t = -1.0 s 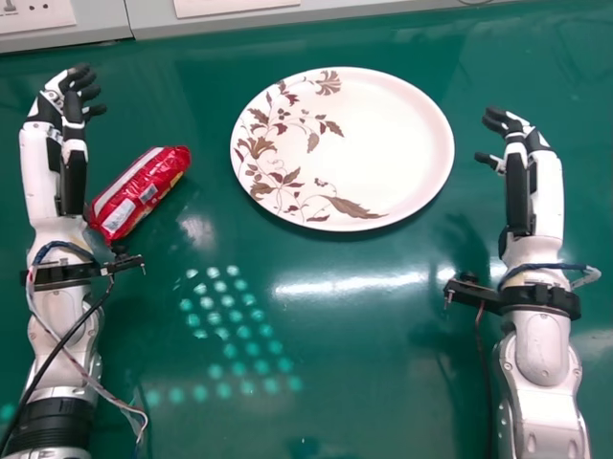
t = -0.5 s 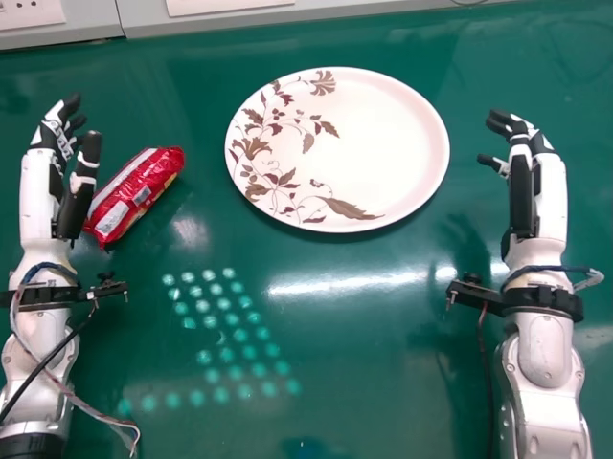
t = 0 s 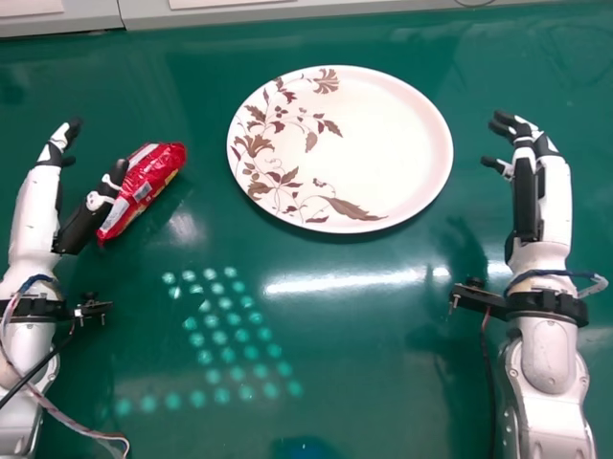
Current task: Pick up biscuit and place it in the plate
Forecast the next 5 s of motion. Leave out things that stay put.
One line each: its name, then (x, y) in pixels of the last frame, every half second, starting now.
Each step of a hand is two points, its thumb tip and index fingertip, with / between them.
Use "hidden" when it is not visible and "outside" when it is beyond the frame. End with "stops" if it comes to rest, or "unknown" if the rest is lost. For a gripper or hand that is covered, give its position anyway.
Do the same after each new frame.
red biscuit packet: (137, 192) (137, 192) (135, 189) (133, 186) (130, 183) (121, 170) (114, 159) (121, 158) (148, 144) (215, 113) (295, 94)
left robot hand: (123, 162)/(79, 121) (156, 178)/(107, 132) (159, 185)/(111, 143) (155, 189)/(108, 155) (150, 193)/(105, 167) (141, 175)/(99, 159) (133, 159)/(94, 153) (138, 158)/(101, 151) (164, 147)/(126, 137) (228, 118)/(192, 104) (305, 102)/(272, 79)
right robot hand: (483, 160)/(495, 114) (484, 164)/(497, 119) (485, 165)/(498, 121) (487, 166)/(500, 121) (489, 167)/(502, 121) (491, 170)/(503, 124) (491, 172)/(504, 126) (489, 172)/(502, 126) (486, 167)/(499, 122) (479, 163)/(491, 117) (474, 161)/(486, 116)

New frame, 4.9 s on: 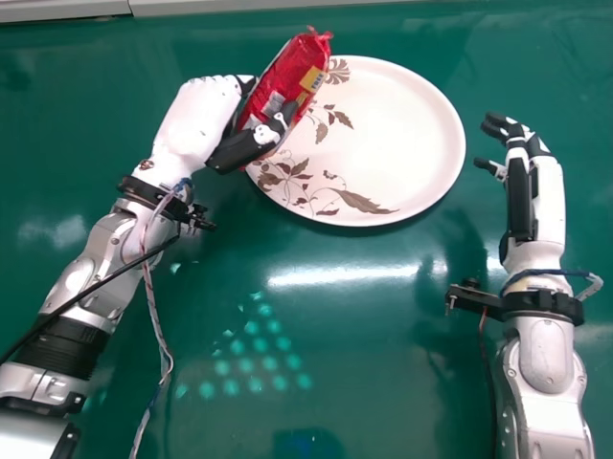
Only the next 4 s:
red biscuit packet: (284, 98) (342, 79) (356, 89) (351, 97) (352, 111) (364, 132) stops
left robot hand: (293, 105)/(261, 84) (354, 87)/(320, 59) (370, 96)/(337, 69) (365, 102)/(334, 76) (366, 117)/(338, 78) (365, 115)/(345, 51) (311, 62)/(309, 39) (202, 72)/(228, 58) (93, 81)/(147, 77)
right robot hand: (475, 162)/(487, 117) (472, 161)/(484, 116) (469, 163)/(481, 117) (471, 163)/(482, 118) (471, 164)/(482, 118) (473, 166)/(484, 120) (476, 173)/(488, 127) (486, 173)/(498, 127) (495, 172)/(509, 126)

